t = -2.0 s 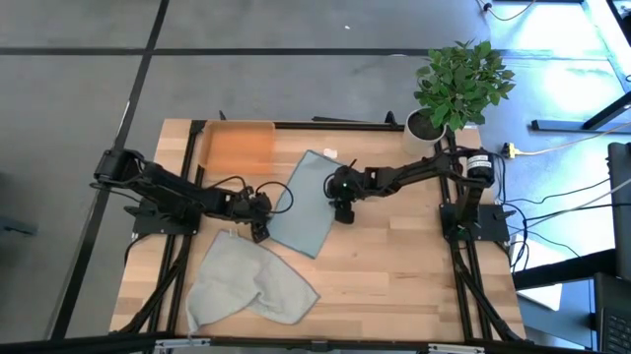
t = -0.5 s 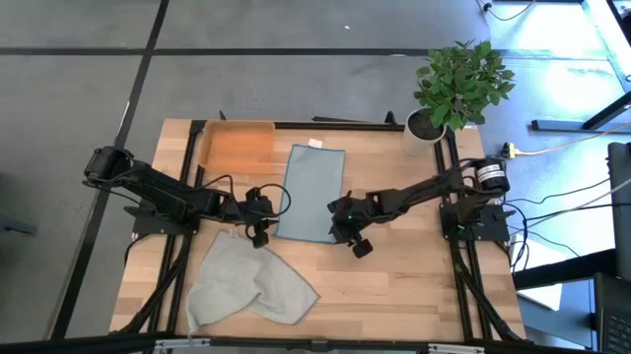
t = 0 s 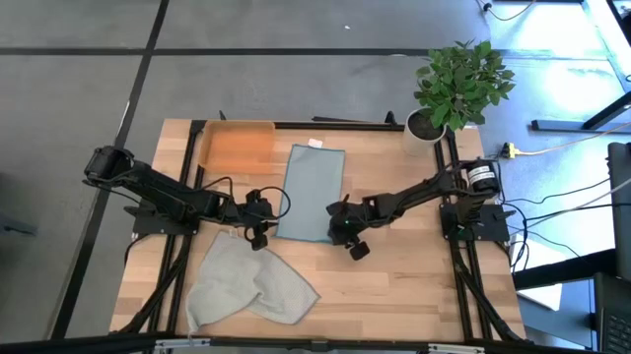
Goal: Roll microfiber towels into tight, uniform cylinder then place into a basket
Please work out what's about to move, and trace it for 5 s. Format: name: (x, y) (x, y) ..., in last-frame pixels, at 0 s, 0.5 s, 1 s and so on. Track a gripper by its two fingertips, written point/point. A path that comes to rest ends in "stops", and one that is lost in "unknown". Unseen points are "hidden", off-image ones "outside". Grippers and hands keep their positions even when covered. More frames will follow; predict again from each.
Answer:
blue microfiber towel: (311, 194) (310, 191) (308, 182) (307, 182) (307, 182) (307, 181) (308, 177) (312, 171) (314, 167) (314, 170) (312, 189)
robot's left gripper: (278, 220)/(279, 224) (278, 220)/(279, 224) (278, 222)/(278, 226) (277, 222)/(278, 228) (277, 218)/(276, 224) (276, 219)/(276, 222) (282, 218)/(282, 218) (291, 195)/(291, 195) (290, 164)/(290, 164) (292, 190)/(292, 190) (289, 225)/(289, 225)
robot's right gripper: (333, 242)/(329, 233) (327, 232)/(327, 231) (324, 221)/(324, 221) (321, 221)/(321, 220) (318, 218)/(318, 218) (317, 217)/(317, 217) (320, 211)/(320, 211) (330, 189)/(330, 189) (338, 167)/(338, 166) (336, 187)/(336, 187) (334, 220)/(334, 219)

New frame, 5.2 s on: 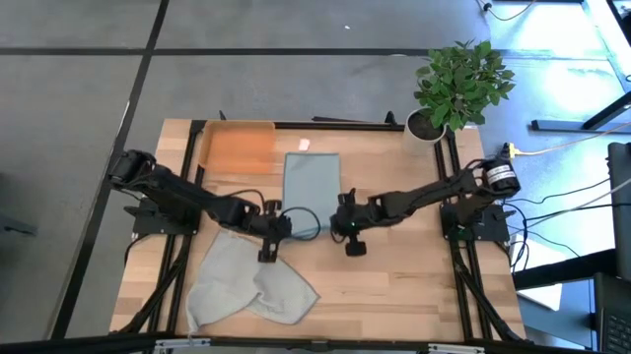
robot's left gripper: (287, 237)/(287, 237) (284, 254)/(284, 254) (289, 251)/(289, 258) (296, 251)/(295, 257) (296, 250)/(296, 256) (294, 244)/(294, 249) (292, 246)/(292, 246) (292, 236)/(292, 236) (292, 209)/(292, 209) (289, 183)/(289, 183) (285, 178)/(285, 178)
robot's right gripper: (334, 230)/(334, 230) (334, 245)/(334, 245) (332, 238)/(332, 238) (331, 231)/(331, 231) (331, 230)/(331, 229) (331, 226)/(331, 226) (331, 226)/(331, 226) (329, 222)/(329, 221) (331, 198)/(331, 197) (334, 172)/(334, 172) (330, 166)/(330, 165)

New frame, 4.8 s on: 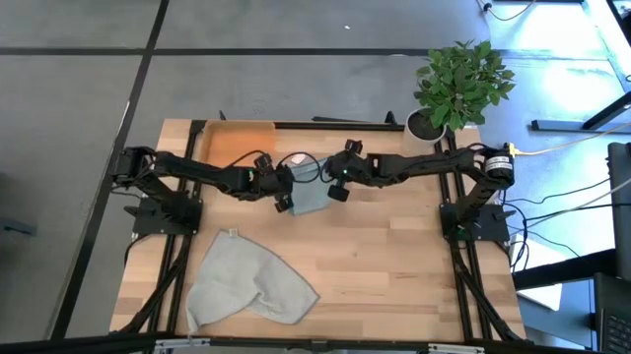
blue microfiber towel: (310, 187) (309, 186) (306, 185) (304, 184) (303, 184) (303, 189) (302, 198) (301, 208) (301, 215) stops
robot's left gripper: (286, 179)/(286, 179) (282, 173)/(282, 173) (281, 166)/(282, 166) (288, 178)/(290, 182) (283, 190)/(284, 195) (283, 199)/(284, 204) (283, 220)/(283, 226) (279, 237)/(278, 242) (283, 243)/(283, 249) stops
robot's right gripper: (332, 165)/(332, 165) (331, 163)/(332, 160) (330, 163)/(333, 157) (326, 180)/(329, 171) (328, 193)/(331, 184) (330, 207)/(332, 198) (329, 230)/(331, 221) (329, 231)/(331, 222) (332, 243)/(331, 233) (333, 238)/(331, 228) (334, 237)/(332, 227)

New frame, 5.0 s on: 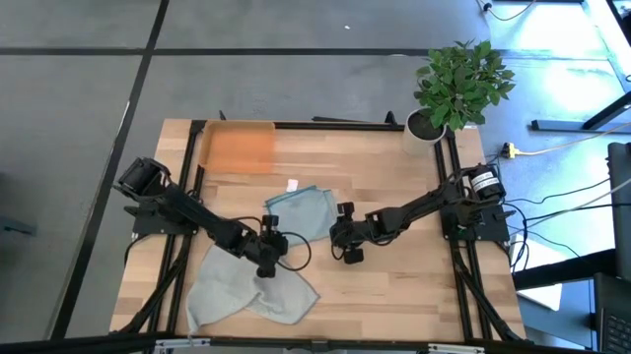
blue microfiber towel: (302, 215) (302, 215) (302, 215) (301, 216) (301, 216) (300, 221) (298, 225) (296, 224) (297, 230) (295, 233) (297, 235)
robot's left gripper: (288, 243)/(287, 248) (288, 241)/(288, 248) (287, 241)/(288, 248) (287, 245)/(287, 247) (287, 245)/(287, 245) (285, 249)/(285, 249) (280, 253)/(280, 253) (278, 244)/(278, 244) (273, 260)/(273, 260) (272, 258)/(272, 258) (271, 271)/(271, 271)
robot's right gripper: (334, 237)/(332, 227) (333, 237)/(332, 227) (333, 237)/(332, 227) (333, 234)/(333, 226) (333, 228)/(333, 227) (335, 232)/(335, 232) (330, 243)/(330, 243) (326, 232)/(326, 232) (330, 249)/(330, 249) (324, 233)/(324, 233) (329, 253)/(329, 253)

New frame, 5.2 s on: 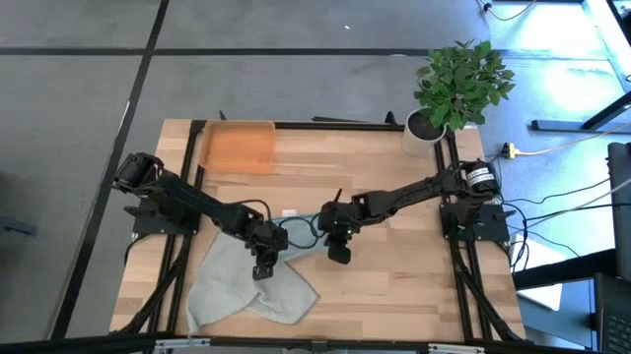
blue microfiber towel: (298, 236) (299, 232) (300, 229) (301, 226) (303, 221) (305, 218) stops
robot's left gripper: (273, 264)/(273, 264) (273, 259)/(273, 259) (276, 251)/(276, 251) (281, 245)/(281, 245) (275, 229)/(275, 229) (276, 222)/(276, 222) stops
robot's right gripper: (328, 244)/(328, 244) (326, 236)/(326, 236) (327, 236)/(327, 235) (328, 236)/(328, 236) (327, 236)/(327, 236) (327, 236)/(327, 235) (327, 236)/(327, 235) (322, 230)/(323, 225) (312, 240)/(311, 235) (319, 231)/(319, 227) (319, 231)/(319, 227)

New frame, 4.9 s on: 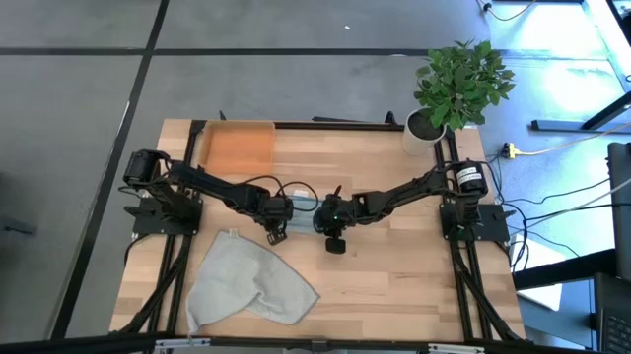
blue microfiber towel: (303, 215) (304, 213) (300, 212) (299, 212) (300, 212) (301, 211) (301, 213) (301, 217) (301, 221) (299, 229) (297, 241)
robot's left gripper: (276, 221)/(277, 224) (281, 210)/(282, 215) (280, 218)/(281, 223) (279, 221)/(278, 226) (277, 221)/(276, 226) (275, 222)/(275, 223) (275, 224)/(275, 224) (275, 224)/(275, 224) (274, 228)/(274, 228) (271, 252)/(271, 252) (267, 261)/(267, 261)
robot's right gripper: (319, 231)/(319, 227) (319, 232)/(319, 227) (319, 232)/(319, 227) (319, 232)/(320, 227) (319, 232)/(320, 227) (318, 233)/(318, 229) (325, 235)/(324, 230) (328, 237)/(328, 232) (330, 236)/(330, 236) (329, 253)/(329, 253) (329, 257)/(329, 257)

